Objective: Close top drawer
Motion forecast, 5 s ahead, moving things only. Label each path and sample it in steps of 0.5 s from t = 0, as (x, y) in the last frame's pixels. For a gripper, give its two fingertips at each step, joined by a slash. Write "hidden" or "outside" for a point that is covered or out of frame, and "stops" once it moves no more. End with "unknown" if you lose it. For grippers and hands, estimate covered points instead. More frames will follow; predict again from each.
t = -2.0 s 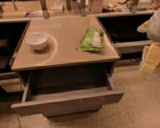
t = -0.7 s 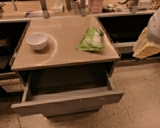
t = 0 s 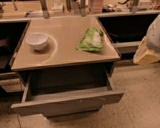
robot gripper: (134, 62)/(134, 58) (128, 87)/(128, 82) (117, 110)/(118, 105) (115, 112)/(116, 108) (108, 118)/(108, 113) (100, 113)/(101, 109) (94, 110)/(96, 105) (91, 108)/(92, 104) (90, 108)/(92, 104) (90, 110)/(91, 104) (91, 117)/(92, 101)

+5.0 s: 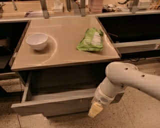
gray wooden drawer: (68, 88) (68, 85) (68, 82) (68, 80) (68, 80) (68, 80) (68, 80) (68, 80) (68, 79) (67, 79) (67, 77)
robot gripper: (91, 117)/(92, 101) (91, 116)/(92, 100) (91, 116)/(92, 99) (90, 113)/(92, 98) (89, 106)/(90, 98) (88, 100)/(89, 96) (88, 95)/(89, 92) (87, 94)/(88, 91) (87, 94)/(88, 91) (87, 97)/(89, 89) (87, 106)/(90, 84)

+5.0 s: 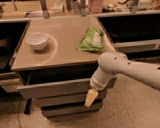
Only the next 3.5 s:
gray wooden drawer: (67, 77) (67, 75) (67, 73) stops
robot gripper: (87, 106)/(90, 84) (87, 103)/(89, 85) (87, 100)/(89, 87) (86, 93)/(87, 89) (83, 87)/(84, 83) (84, 87)/(85, 83) (84, 87)/(85, 83) (84, 95)/(86, 79)

